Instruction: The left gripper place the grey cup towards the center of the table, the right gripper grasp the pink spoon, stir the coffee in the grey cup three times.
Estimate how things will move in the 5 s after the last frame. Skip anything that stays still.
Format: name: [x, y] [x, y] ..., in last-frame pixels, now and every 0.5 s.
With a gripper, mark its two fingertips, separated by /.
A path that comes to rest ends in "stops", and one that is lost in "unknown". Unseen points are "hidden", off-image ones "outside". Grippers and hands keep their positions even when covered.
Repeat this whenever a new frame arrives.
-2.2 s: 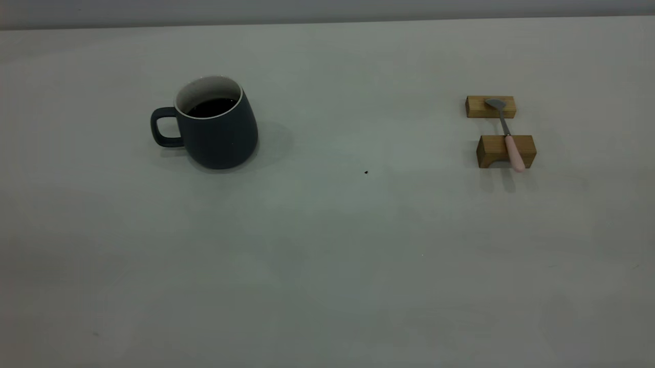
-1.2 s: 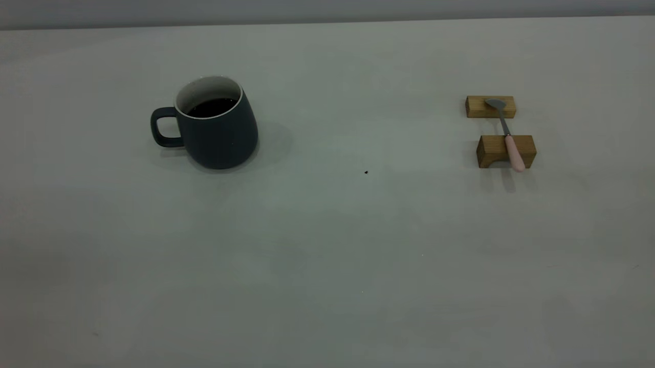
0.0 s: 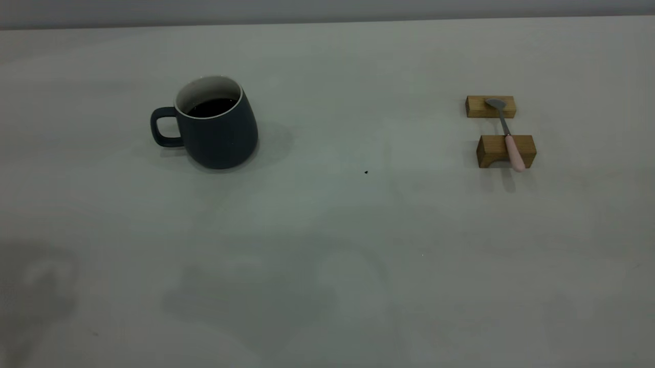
dark grey cup: [212, 123] [212, 123] [212, 123] [225, 123] [281, 123] [313, 122] [322, 122] stops
robot's left gripper: outside outside/[21, 61] [123, 83]/[125, 110] [177, 111]/[172, 139] [247, 106]/[247, 135] [289, 97]/[293, 127] outside outside outside outside outside

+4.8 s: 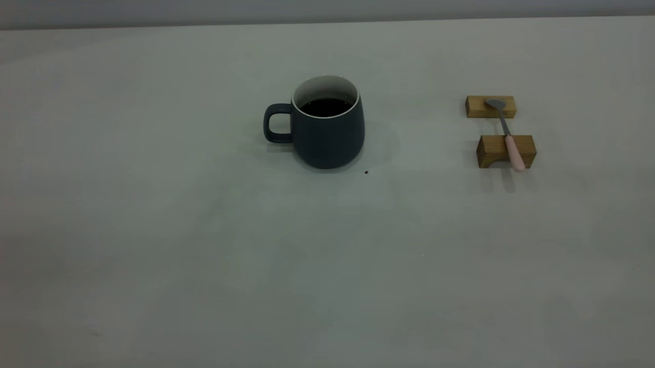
pink-handled spoon: [509, 137] [509, 137] [509, 137] [509, 137] [509, 137] [509, 137] [509, 137] [509, 137] [523, 128] [416, 62] [372, 26]
robot's right gripper: outside outside outside [619, 66]/outside [522, 112]/[565, 119] [502, 145]/[544, 147] [495, 168]/[536, 169] [499, 172]/[527, 172] [519, 171]/[528, 171] [399, 83]/[407, 92] outside

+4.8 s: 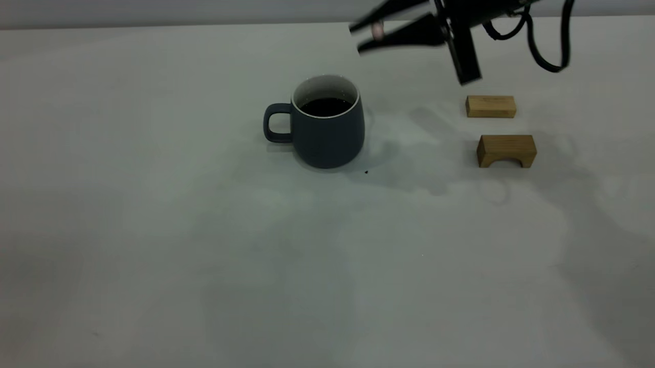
pink-handled spoon: [377, 31] [365, 23] [343, 57] [320, 91] [316, 82] [330, 81] [307, 82] [324, 84] [325, 89] [324, 84] [327, 79]
robot's right gripper: [357, 32]/[362, 44] outside outside/[292, 1] [296, 65]/[295, 72] [277, 50]/[276, 57] [319, 49]/[319, 56] [276, 50]/[275, 57] [311, 42]/[311, 50] [300, 64]/[301, 71] [285, 52]/[284, 59] [310, 54]/[309, 62]

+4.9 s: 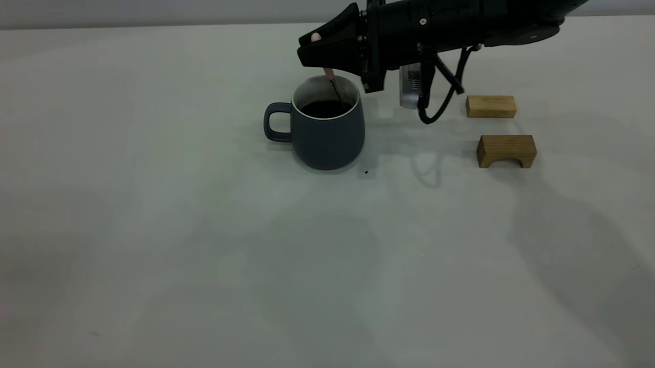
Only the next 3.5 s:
pink-handled spoon: [331, 78] [317, 84] [304, 90] [303, 102] stops
robot's right gripper: [304, 50]/[303, 57] [319, 71]/[320, 81] [367, 83]/[403, 119] outside outside outside outside outside

